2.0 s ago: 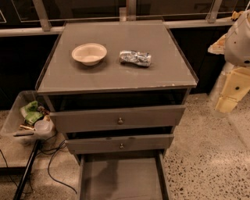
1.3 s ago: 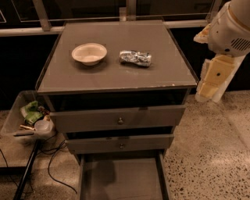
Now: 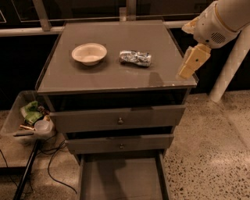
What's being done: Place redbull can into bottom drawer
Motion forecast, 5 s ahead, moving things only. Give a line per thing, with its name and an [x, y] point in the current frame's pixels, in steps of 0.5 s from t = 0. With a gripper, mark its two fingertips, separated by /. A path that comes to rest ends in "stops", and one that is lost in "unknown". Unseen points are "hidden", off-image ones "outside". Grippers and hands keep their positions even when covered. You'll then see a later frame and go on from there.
robot gripper with yellow fingers: [180, 79]/[180, 72] [167, 77]/[168, 69] [159, 74]/[161, 66] [154, 71]/[156, 63] [150, 68]/[151, 60] [143, 68]/[145, 59] [140, 69]/[142, 59] [138, 69]/[140, 59] [137, 68]/[139, 58] [135, 67]/[138, 56] [136, 66]/[138, 55]

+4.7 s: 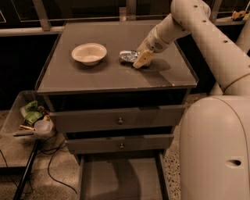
crumpled silver Red Bull can: [135, 58] [135, 58] [136, 57] [136, 55] [141, 54] [148, 56] [157, 61] [157, 82] [158, 102] [155, 108] [147, 125]
robot gripper with yellow fingers: [135, 67]/[137, 56] [136, 65]/[138, 55] [136, 64]/[138, 55] [137, 63]/[139, 52] [142, 62]/[143, 50] [149, 65]/[150, 51] [157, 72]/[159, 56] [157, 93]/[160, 77] [158, 114]/[161, 98] [155, 119]/[159, 104] [146, 136]/[151, 120]

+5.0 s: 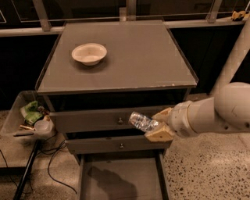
crumpled silver Red Bull can: [147, 125] [141, 141] [138, 153] [137, 155] [134, 159] [132, 164] [131, 170] [132, 170] [132, 170] stops
robot gripper with yellow fingers: [146, 136]/[151, 120] [141, 152]/[146, 137] [137, 164]/[142, 150] [135, 165]/[141, 152] [132, 169]/[137, 155] [130, 173]/[135, 160] [129, 179]/[134, 166] [130, 178]/[135, 166] [131, 177]/[135, 166] stops

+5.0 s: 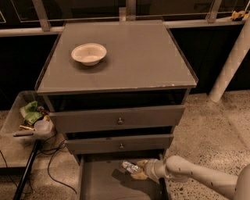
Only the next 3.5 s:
crumpled silver Red Bull can: [133, 168] [135, 170] [134, 174] [133, 178] stops
robot gripper with yellow fingers: [132, 175]/[136, 164] [133, 177]/[137, 165] [133, 180]/[136, 169] [132, 184]/[135, 173] [132, 185]/[135, 174] [131, 185]/[135, 174] [132, 184]/[135, 173] [132, 185]/[135, 171]

